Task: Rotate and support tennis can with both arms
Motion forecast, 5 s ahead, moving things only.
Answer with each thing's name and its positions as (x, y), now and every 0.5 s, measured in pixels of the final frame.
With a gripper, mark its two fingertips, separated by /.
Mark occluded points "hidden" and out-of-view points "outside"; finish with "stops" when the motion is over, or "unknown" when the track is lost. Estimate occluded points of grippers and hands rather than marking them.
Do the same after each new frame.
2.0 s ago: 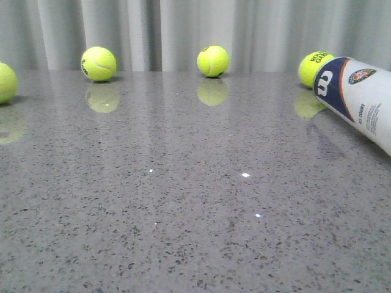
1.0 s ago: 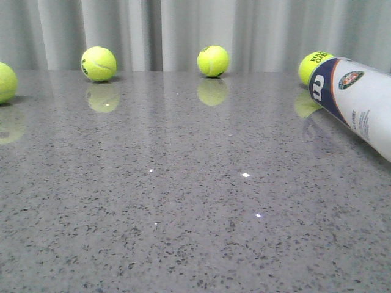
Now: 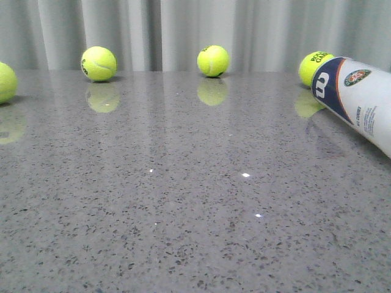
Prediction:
white and blue tennis can: (364, 101) (361, 103) (361, 102) (338, 91) (255, 66) (217, 96) (215, 114) (213, 112) (210, 108) stops
robot's right gripper: outside outside (381, 126)/outside (352, 101)/outside (249, 98)/(267, 89) (246, 131)/(240, 108) (245, 150)/(237, 123) (244, 134)/(237, 106) (267, 58)/(277, 54) (340, 34)/(340, 34) outside

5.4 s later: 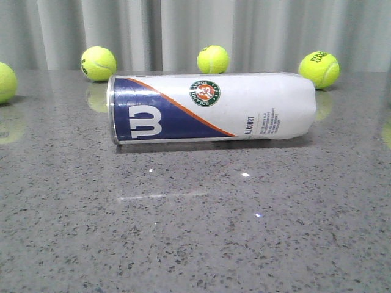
white and blue tennis can: (210, 108) (211, 110) (211, 110) (210, 109) (211, 110) (210, 109) (211, 110) (214, 106) (214, 79) (210, 39) (188, 10)
robot's left gripper: outside outside outside outside outside (55, 98)/(84, 49) (113, 100)/(138, 55) (150, 100)/(168, 56) (163, 71)/(167, 60) (171, 24)/(172, 21) outside

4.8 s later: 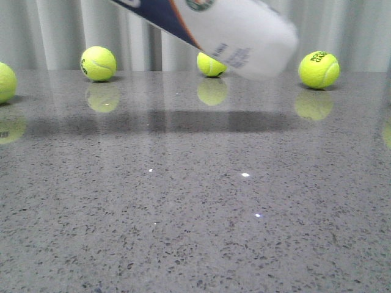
white and blue tennis can: (208, 14) (170, 6) (140, 14) (107, 40) (93, 52) (103, 55) (113, 58) (129, 60) (129, 60) (125, 60) (124, 60)

